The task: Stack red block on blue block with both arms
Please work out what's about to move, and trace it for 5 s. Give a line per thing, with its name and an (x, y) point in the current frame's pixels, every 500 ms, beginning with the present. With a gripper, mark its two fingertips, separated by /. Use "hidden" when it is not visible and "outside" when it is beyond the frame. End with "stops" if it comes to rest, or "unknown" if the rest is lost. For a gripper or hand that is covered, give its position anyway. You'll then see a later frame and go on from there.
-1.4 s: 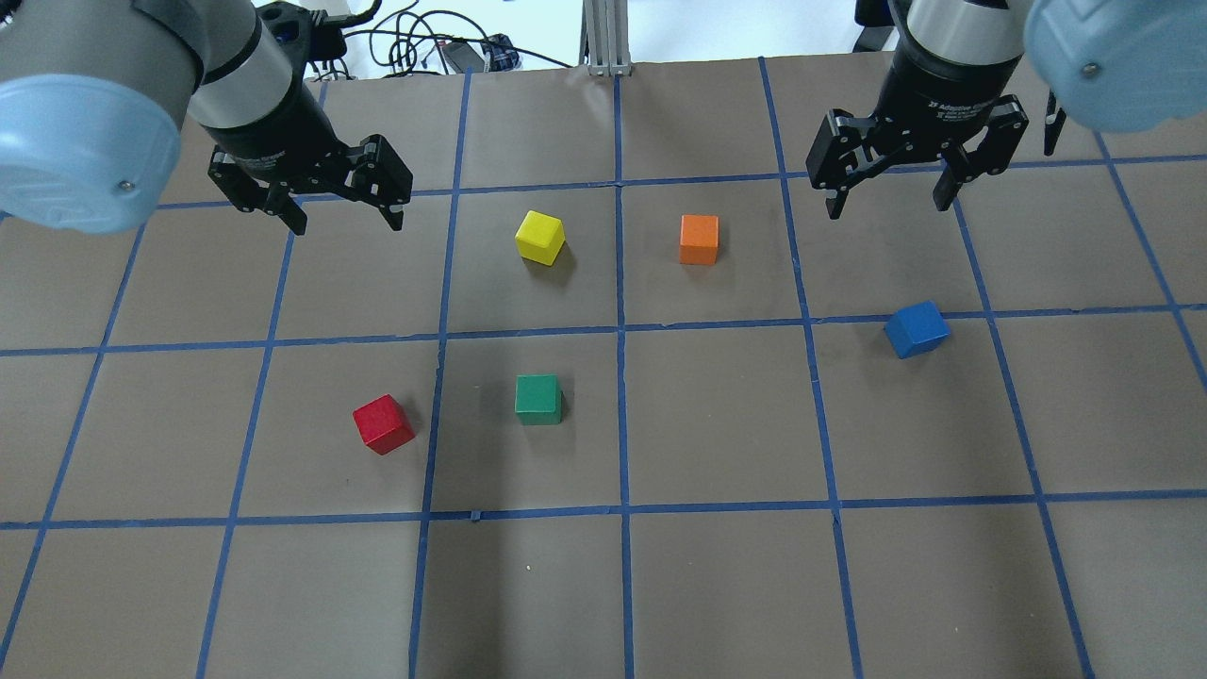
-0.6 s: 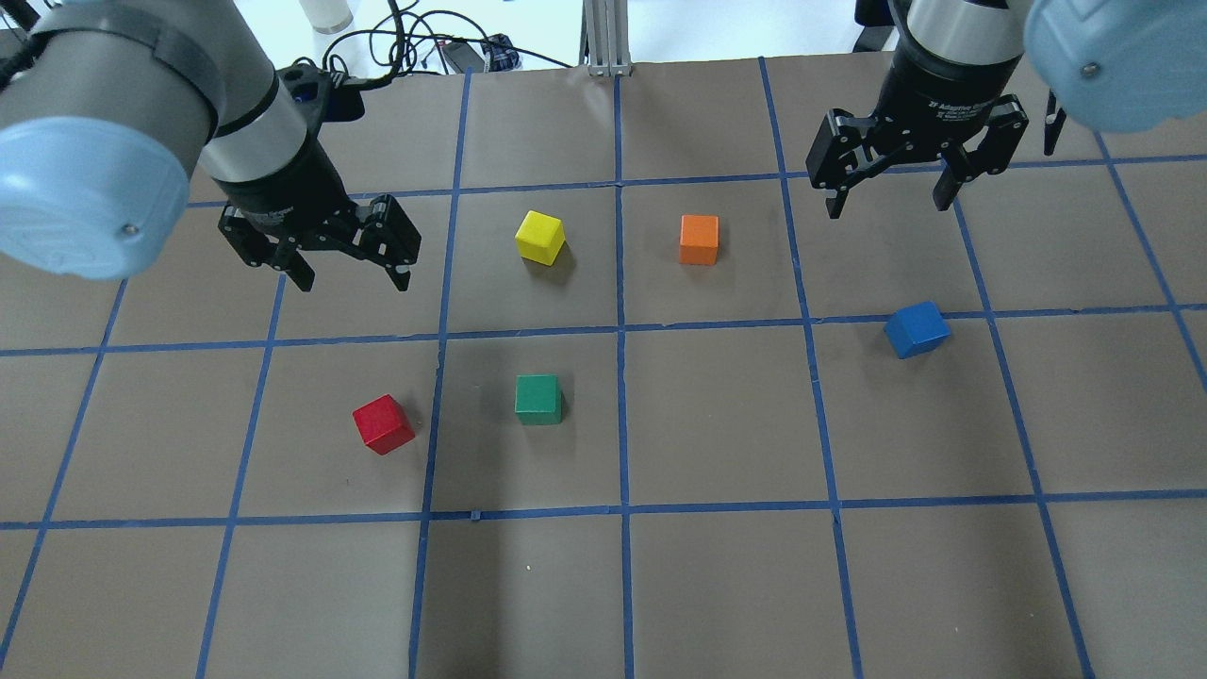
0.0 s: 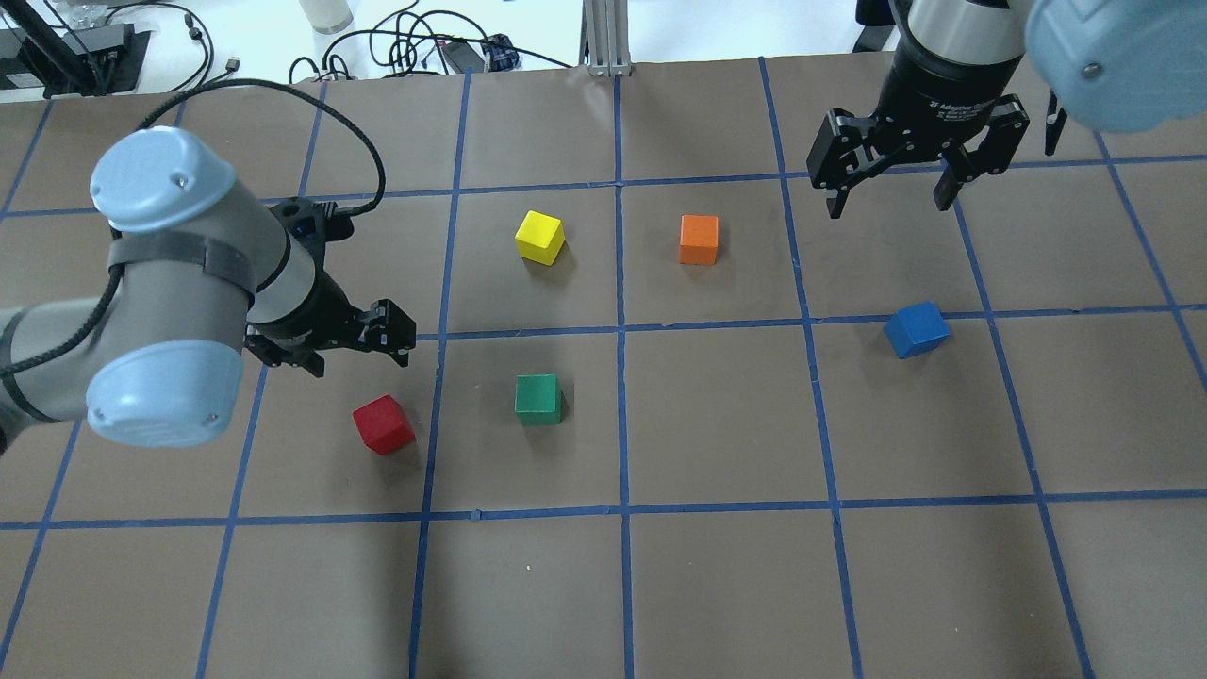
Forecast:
red block: (383, 424) (383, 424) (383, 424) (383, 424) (387, 423) (407, 409) (463, 373) (557, 329) (619, 301) (608, 312) (607, 313)
robot's left gripper: (324, 365)/(402, 356) (334, 433)/(406, 414) (350, 451)/(411, 431) (355, 448)/(414, 428) (357, 439)/(417, 419) (374, 425)/(413, 413) (446, 367)/(487, 364) (556, 302)/(597, 308) (600, 300)/(638, 306) (583, 306)/(629, 314) (542, 270)/(612, 277)

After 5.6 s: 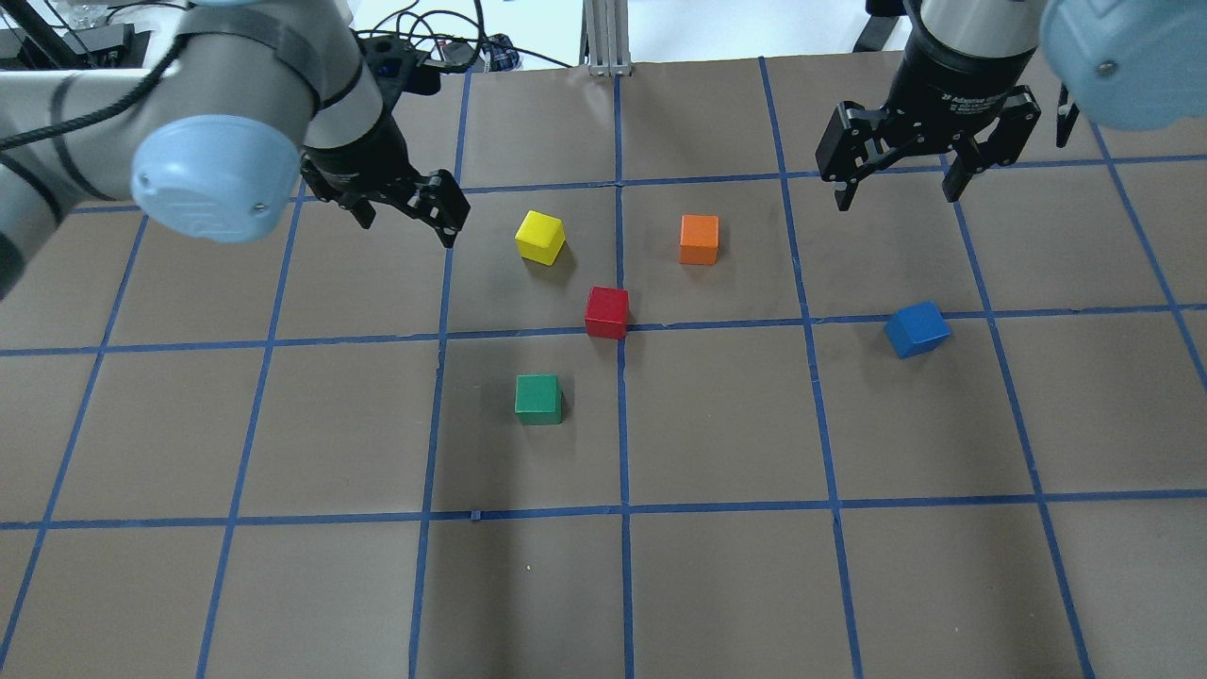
red block: (607, 313) (607, 313) (607, 313) (607, 313) (607, 313) (607, 313) (607, 313) (607, 313) (611, 307) (643, 281) (749, 254)
robot's left gripper: (373, 223)/(449, 241) (307, 210)/(390, 226) (313, 210)/(400, 216) (323, 229)/(409, 236) stops
robot's right gripper: (845, 203)/(943, 195) (841, 206)/(938, 198) (784, 190)/(870, 185) (668, 213)/(744, 214) (605, 247)/(675, 253) (583, 273)/(650, 278) (583, 287)/(648, 292) (577, 298)/(639, 306) (592, 308)/(630, 314) (612, 266)/(652, 271) (721, 206)/(766, 211)

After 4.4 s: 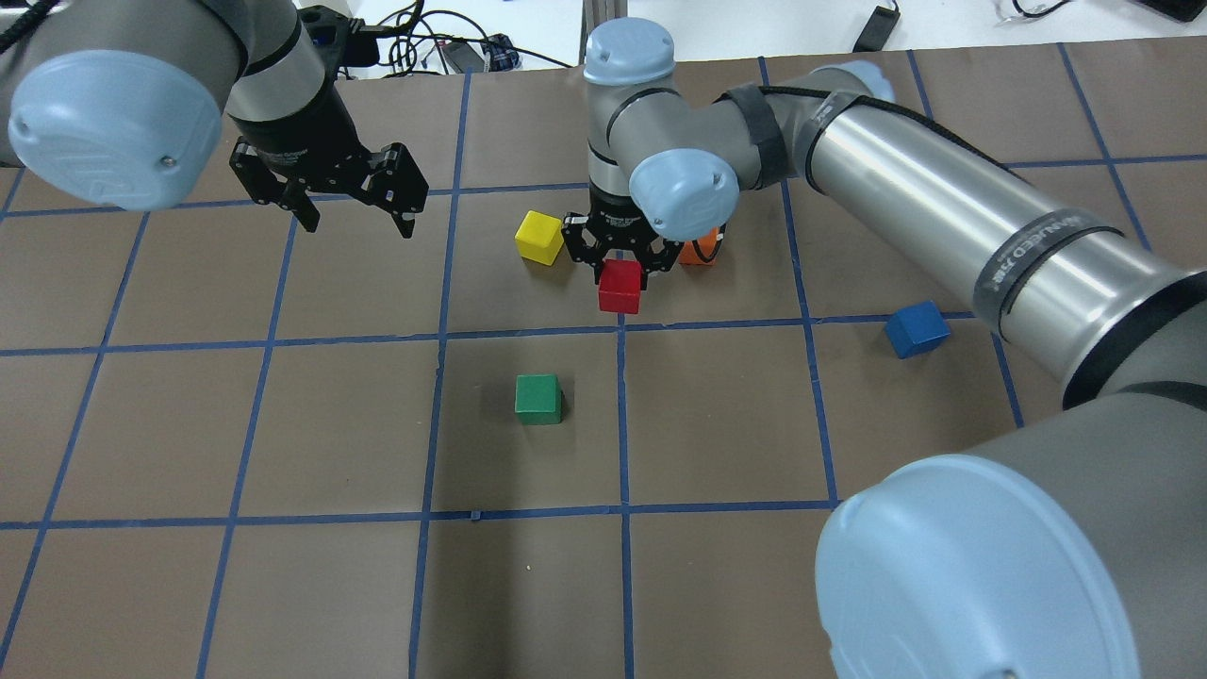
red block: (621, 287) (727, 259) (834, 232) (920, 232) (936, 261) (934, 286) (936, 299) (937, 307) stops
robot's right gripper: (603, 280)/(643, 285) (693, 214)/(737, 220) (818, 201)/(866, 202) (897, 232)/(942, 224) (915, 262)/(956, 251) (908, 290)/(948, 279) (914, 307)/(954, 298) (913, 308)/(952, 299) (912, 307)/(952, 299) (911, 307)/(953, 298) (908, 294)/(965, 281)

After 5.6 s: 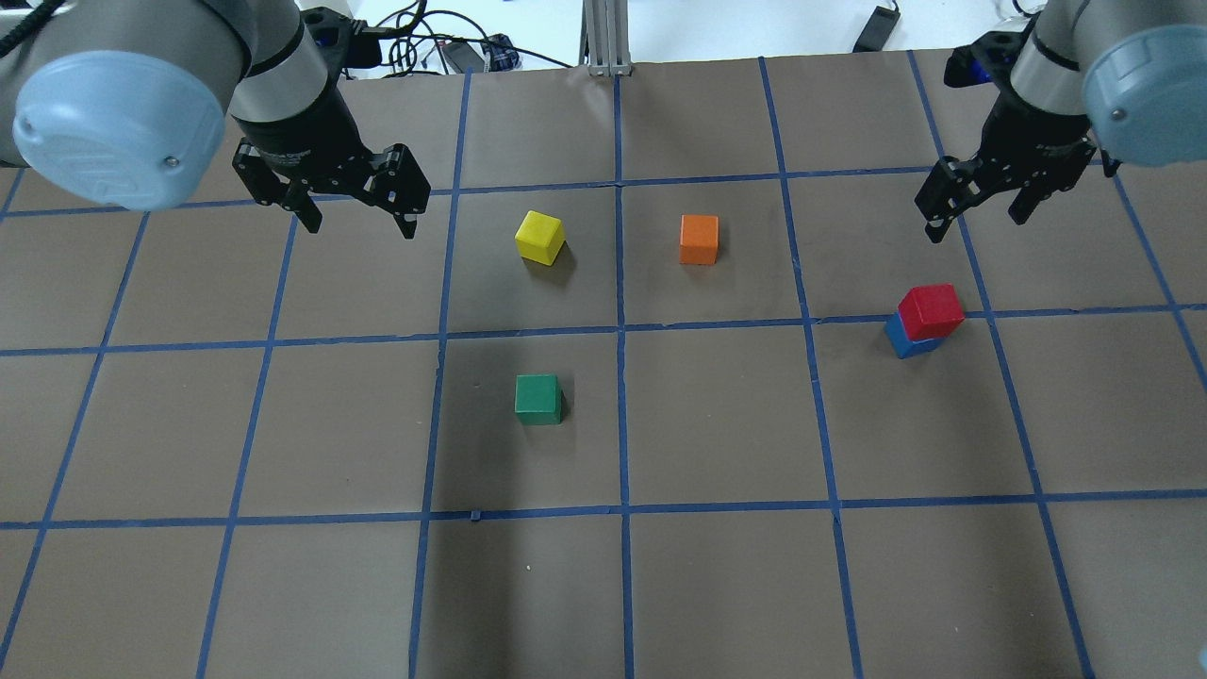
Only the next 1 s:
robot's right gripper: (934, 235)/(1011, 219) (875, 210)/(966, 195) (857, 207)/(953, 191)

